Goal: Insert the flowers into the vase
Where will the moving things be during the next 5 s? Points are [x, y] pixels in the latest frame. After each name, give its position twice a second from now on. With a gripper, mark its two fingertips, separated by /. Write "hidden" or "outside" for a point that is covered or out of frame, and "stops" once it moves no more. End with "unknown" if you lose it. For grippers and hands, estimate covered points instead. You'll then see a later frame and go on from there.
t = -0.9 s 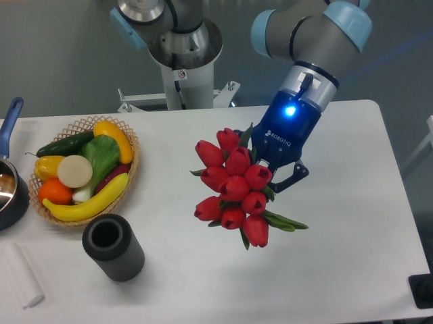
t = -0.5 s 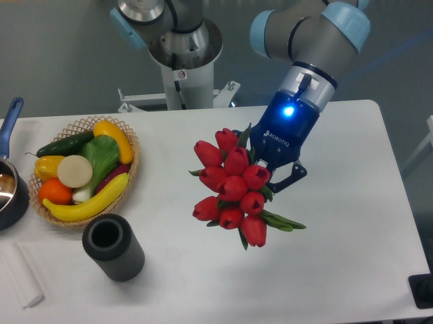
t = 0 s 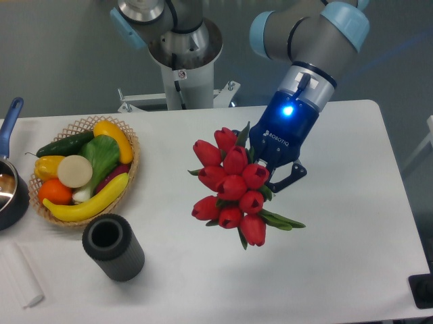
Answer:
red tulip bouquet: [237, 191] [233, 194] [190, 184] [145, 174] [98, 165] [62, 164] [59, 174] [60, 185] [69, 200] [78, 214] [85, 224]
gripper: [242, 206]/[235, 202] [238, 208]/[231, 204] [207, 203]/[200, 198] [139, 208]/[135, 202] [83, 193]/[80, 186] [62, 193]/[60, 186] [54, 197]/[52, 189] [59, 207]/[56, 199] [67, 216]/[64, 208] [75, 226]/[72, 218] [82, 235]/[80, 227]

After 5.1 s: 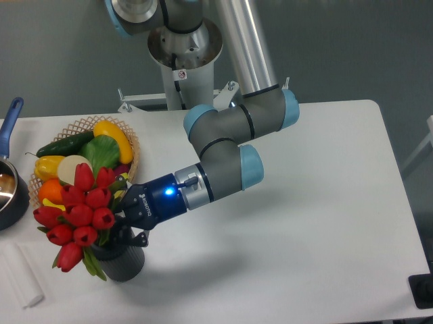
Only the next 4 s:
red tulip bouquet: [85, 225] [89, 226] [92, 230] [92, 233] [89, 233] [87, 236] stops
gripper: [83, 235]/[80, 227] [88, 235]/[85, 227] [90, 238]/[87, 229] [94, 243]/[89, 230] [100, 252]/[90, 223] [108, 257]/[93, 214] [120, 252]/[103, 211] [180, 251]/[156, 215] [252, 204]/[218, 181]

